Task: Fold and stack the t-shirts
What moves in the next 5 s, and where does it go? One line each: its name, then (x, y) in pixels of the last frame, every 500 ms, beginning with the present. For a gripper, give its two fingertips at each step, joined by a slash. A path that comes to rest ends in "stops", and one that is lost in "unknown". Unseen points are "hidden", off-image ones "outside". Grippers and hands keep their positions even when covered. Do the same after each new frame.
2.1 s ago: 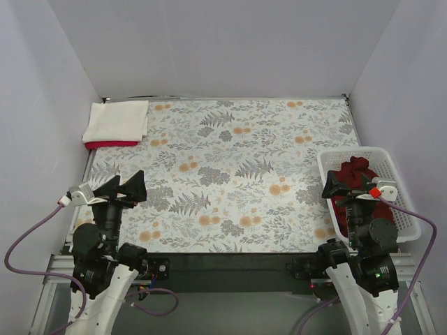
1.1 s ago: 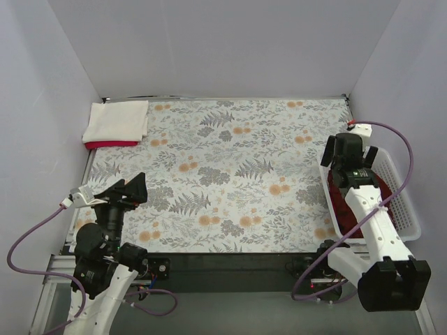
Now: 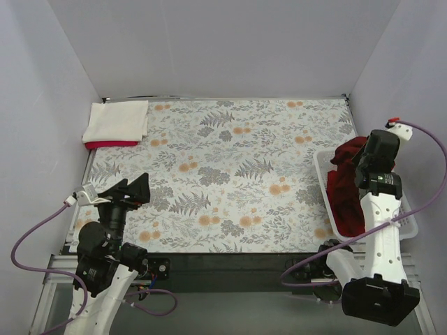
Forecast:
dark red t-shirt: (353, 174) (336, 148) (258, 134) (210, 184) (210, 184) (210, 184) (210, 184) (210, 184) (210, 178) (213, 162) (225, 132)
robot's left gripper: (126, 178)/(146, 171) (128, 177)/(148, 172) (133, 176)/(154, 171) (155, 180)/(177, 175) (178, 200)/(199, 193) (208, 203)/(227, 206) (208, 205)/(220, 208) (210, 200)/(211, 200) (169, 170)/(171, 169) (139, 117)/(140, 116) (113, 94)/(114, 93)
robot's right gripper: (366, 157)/(366, 157) (350, 125)/(350, 125) (250, 129)/(268, 119) (255, 185)/(269, 178) (244, 187)/(257, 180) (251, 190)/(264, 183) (252, 194)/(266, 187) (245, 198)/(257, 192) (246, 195)/(246, 195) (284, 135)/(284, 135) (305, 118)/(305, 118)

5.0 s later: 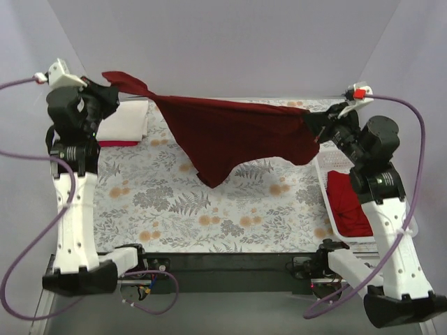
dark red t-shirt: (225, 131) (219, 184) (218, 205) (218, 205) (218, 198) (218, 181) (218, 173) (220, 173) (225, 172) stops
robot's left gripper: (114, 88)/(115, 87) (121, 174)/(127, 167) (136, 165)/(151, 155) (183, 171)/(197, 166) (185, 170)/(192, 168) (179, 146)/(191, 138) (165, 156)/(176, 149) (153, 188)/(161, 183) (156, 196)/(166, 190) (155, 193)/(156, 192) (141, 186)/(157, 174)
robot's right gripper: (305, 113)/(305, 113) (288, 196)/(296, 193) (281, 193)/(291, 191) (275, 197)/(285, 197) (271, 185)/(281, 185) (273, 132)/(284, 133) (257, 163)/(267, 162) (268, 193)/(276, 193) (281, 186)/(290, 187) (280, 187)/(289, 187) (280, 185)/(296, 187)

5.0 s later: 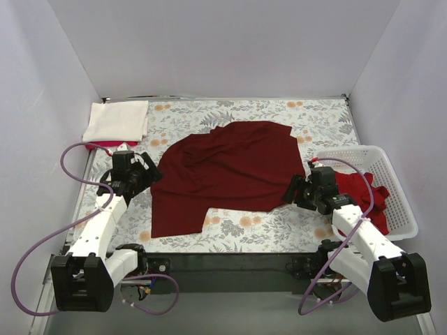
robot's left gripper: (146, 185)/(162, 173) (152, 189)/(167, 179) (152, 189)/(167, 178) (153, 189)/(168, 178) (153, 188)/(168, 178) (153, 189)/(168, 179) (153, 189)/(169, 179) (154, 189)/(169, 179) (153, 189)/(168, 179) (161, 175)/(172, 167) (168, 166)/(177, 159)
robot's right gripper: (282, 197)/(297, 202) (284, 196)/(292, 200) (277, 162)/(283, 163) (280, 183)/(291, 184) (278, 174)/(287, 177) (275, 170)/(283, 173) (280, 171)/(280, 171) (298, 171)/(298, 171) (303, 194)/(314, 198) (284, 185)/(294, 186) (278, 164)/(288, 165)

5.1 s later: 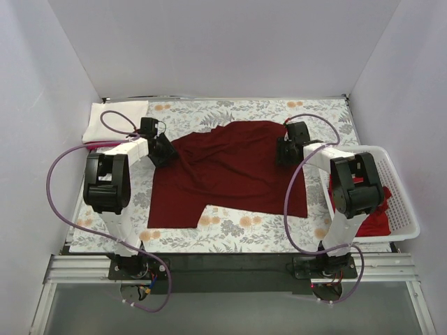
dark red t-shirt: (225, 172) (225, 163) (226, 156) stops
robot's left gripper: (168, 164)/(177, 157) (159, 154)/(174, 143) (141, 191)/(160, 178) (148, 207)/(161, 197) (149, 207)/(161, 199) (155, 204)/(160, 201) (155, 201)/(156, 200) (155, 195)/(156, 194) (156, 189)/(157, 188) stops
robot's right gripper: (277, 162)/(287, 162) (276, 145)/(292, 145) (277, 174)/(295, 172) (278, 187)/(295, 186) (277, 188)/(294, 187) (276, 190)/(293, 189) (281, 190)/(298, 189) (291, 197)/(308, 199) (294, 191)/(307, 193) (294, 194)/(305, 197) (298, 196)/(298, 196)

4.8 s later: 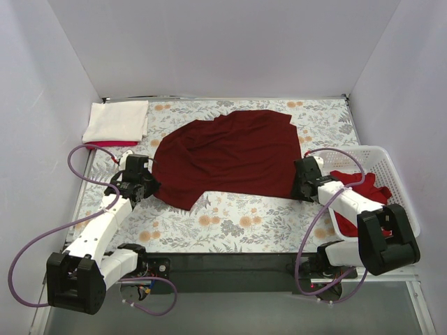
dark red t-shirt: (226, 157) (226, 157) (218, 117) (216, 151) (214, 189) (223, 196) (226, 194) (226, 196) (226, 200) stops
robot's left gripper: (155, 186)/(156, 186) (153, 183)/(154, 182) (120, 84)/(121, 83) outside (105, 58)/(106, 57) (164, 135)/(165, 135) (167, 125)/(168, 125) (163, 123)/(164, 122) (164, 146)/(165, 145) (164, 156)/(165, 155) (165, 166)/(166, 165)
robot's right gripper: (295, 195)/(303, 197) (298, 195)/(298, 195) (308, 108)/(308, 108) (371, 118)/(371, 118) (325, 114)/(325, 114) (302, 149)/(302, 149) (301, 139)/(301, 139) (305, 138)/(305, 138) (308, 150)/(308, 150) (306, 158)/(306, 158) (305, 163)/(305, 163)

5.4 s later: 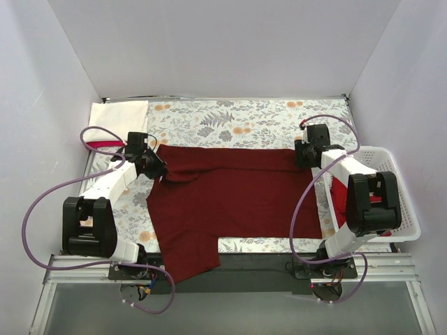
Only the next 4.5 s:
robot's left gripper: (167, 171)/(168, 171) (167, 171)/(168, 170) (172, 156)/(173, 155) (173, 156)/(174, 155) (173, 156)/(174, 155) (170, 156)/(171, 155) (169, 179)/(170, 178) (170, 186)/(171, 185) (167, 186)/(172, 182) (155, 161)/(163, 152)
robot's right gripper: (298, 164)/(307, 164) (270, 159)/(282, 156) (215, 174)/(222, 166) (192, 177)/(197, 169) (194, 171)/(194, 171) (195, 166)/(195, 166) (203, 176)/(203, 176) (204, 184)/(205, 181) (212, 184)/(218, 174) (262, 153)/(273, 150)

